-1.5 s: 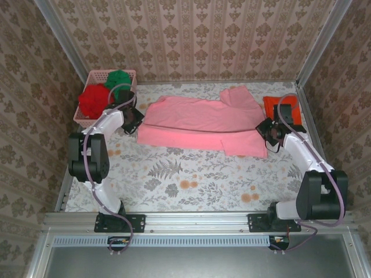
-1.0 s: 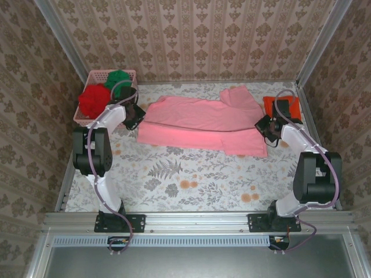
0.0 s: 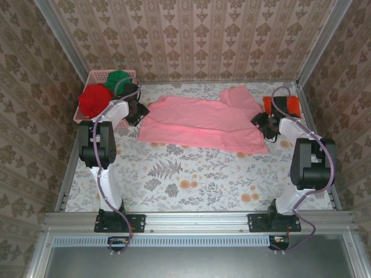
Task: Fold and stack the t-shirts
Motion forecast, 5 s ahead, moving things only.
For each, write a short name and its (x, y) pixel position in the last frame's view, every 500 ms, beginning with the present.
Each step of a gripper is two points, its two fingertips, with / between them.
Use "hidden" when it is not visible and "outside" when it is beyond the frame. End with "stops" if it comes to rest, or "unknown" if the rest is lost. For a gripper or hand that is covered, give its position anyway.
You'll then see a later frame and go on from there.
pink t-shirt: (206, 121) (206, 129) (206, 138) (205, 146) stops
robot's left gripper: (139, 121)/(145, 115) (149, 126)/(163, 115) (145, 140)/(159, 128) (144, 159)/(160, 149) (145, 129)/(160, 121) (155, 135)/(165, 129) (143, 117)/(152, 109) (146, 116)/(152, 111) (145, 119)/(150, 115) (147, 118)/(147, 118) (145, 121)/(145, 121)
robot's right gripper: (255, 123)/(263, 131) (243, 129)/(255, 137) (244, 140)/(255, 150) (248, 161)/(260, 171) (240, 142)/(254, 151) (234, 143)/(249, 151) (234, 142)/(249, 150) (235, 143)/(249, 151) (235, 144)/(249, 152) (245, 126)/(259, 135) (248, 112)/(257, 114)

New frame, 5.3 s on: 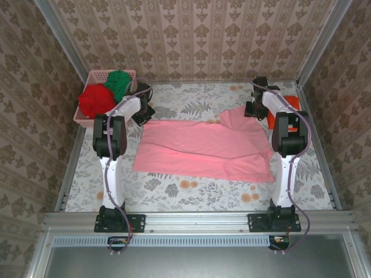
pink t-shirt: (206, 147) (206, 147) (205, 149) (205, 152) (204, 157) (203, 162) (203, 162) (203, 163) (203, 163) (201, 156) (192, 146)
robot's left gripper: (145, 121)/(145, 121) (145, 121)/(145, 121) (142, 116)/(142, 116) (140, 121)/(140, 121) (137, 134)/(137, 134) (135, 145)/(135, 145) (134, 156)/(134, 156) (131, 162)/(137, 158) (140, 154)/(158, 143) (139, 171)/(156, 161) (147, 185)/(165, 176)
robot's right gripper: (249, 116)/(256, 117) (252, 118)/(252, 119) (257, 114)/(257, 114) (265, 124)/(265, 124) (270, 143)/(270, 143) (270, 161)/(270, 161) (268, 170)/(268, 170) (258, 172)/(269, 180) (248, 159)/(260, 167) (238, 137)/(249, 143) (213, 103)/(226, 108)

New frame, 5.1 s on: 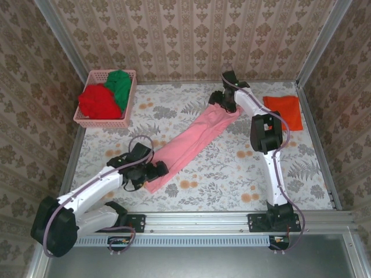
pink t-shirt: (191, 144) (188, 144) (189, 142) (197, 139) (197, 138) (197, 137) (198, 137) (198, 137) (201, 134) (201, 127) (201, 120)
robot's left gripper: (146, 182)/(164, 172) (146, 163)/(156, 159) (157, 174)/(169, 170) (178, 179)/(190, 177) (159, 159)/(177, 158) (142, 145)/(159, 159) (142, 164)/(153, 184) (143, 164)/(153, 185) (153, 161)/(161, 182) (159, 156)/(165, 177) (159, 155)/(165, 176)
robot's right gripper: (213, 103)/(225, 108) (209, 116)/(221, 120) (210, 110)/(220, 115) (200, 98)/(209, 103) (204, 107)/(219, 109) (200, 152)/(213, 139) (185, 190)/(188, 175) (186, 185)/(186, 184) (195, 179)/(195, 179) (198, 142)/(198, 142) (199, 127)/(199, 127)

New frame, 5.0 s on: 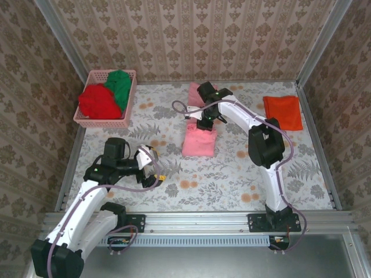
pink t-shirt: (201, 120) (200, 119) (201, 119) (201, 119) (202, 123) (203, 127) (203, 134) (204, 142) (205, 143) (207, 147) (206, 149)
robot's left gripper: (159, 155)/(165, 176) (159, 155)/(165, 176) (159, 153)/(166, 174) (158, 153)/(165, 174) (157, 153)/(164, 174) (150, 144)/(164, 155) (159, 138)/(174, 132) (184, 129)/(191, 126) (191, 128)/(191, 128) (192, 134)/(192, 134) (192, 144)/(192, 144)
robot's right gripper: (199, 127)/(199, 127) (197, 124)/(197, 124) (196, 128)/(202, 113) (193, 150)/(197, 135) (197, 153)/(199, 144) (202, 156)/(202, 156) (204, 170)/(204, 170) (206, 172)/(206, 172) (207, 174)/(207, 174) (210, 180)/(210, 180) (207, 160)/(207, 160)

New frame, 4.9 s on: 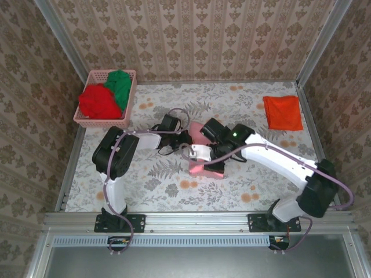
pink t-shirt: (206, 149) (207, 148) (206, 145) (206, 142) (206, 141) (206, 141) (206, 141) (204, 141) (208, 142) (237, 127) (263, 112)
robot's left gripper: (192, 144)/(192, 144) (191, 144)/(191, 144) (191, 144)/(191, 144) (192, 144)/(192, 144) (191, 144)/(192, 144) (183, 144)/(188, 141) (183, 139)/(195, 134) (193, 142)/(194, 142) (192, 142)/(200, 139) (183, 134)/(200, 136) (188, 131)/(204, 137)
robot's right gripper: (206, 167)/(206, 167) (207, 138)/(207, 138) (206, 127)/(206, 127) (206, 126)/(206, 125) (203, 126)/(210, 112) (212, 122)/(229, 118) (210, 134)/(224, 137) (206, 136)/(216, 139) (206, 141)/(207, 141) (239, 126)/(241, 125) (263, 104)/(264, 104)

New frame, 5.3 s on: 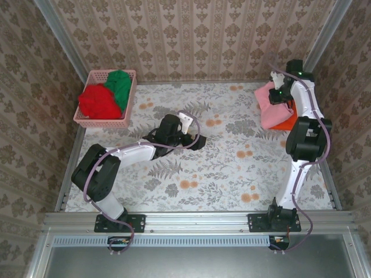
pink t-shirt: (274, 106) (278, 106) (280, 101) (282, 104) (283, 108) stops
robot's left gripper: (190, 131)/(205, 139) (191, 131)/(206, 140) (193, 130)/(207, 140) (196, 130)/(210, 142) (196, 130)/(210, 142) (196, 130)/(210, 142) (194, 132)/(208, 143) (169, 124)/(186, 135) (117, 137)/(137, 141) (109, 134)/(130, 135) (108, 133)/(128, 134)
robot's right gripper: (272, 101)/(274, 101) (279, 103)/(280, 103) (279, 97)/(280, 97) (281, 99)/(283, 99) (282, 105)/(285, 105) (281, 102)/(300, 101) (276, 104)/(293, 105) (274, 104)/(294, 107) (246, 134)/(266, 134) (248, 130)/(267, 130) (248, 130)/(268, 130)

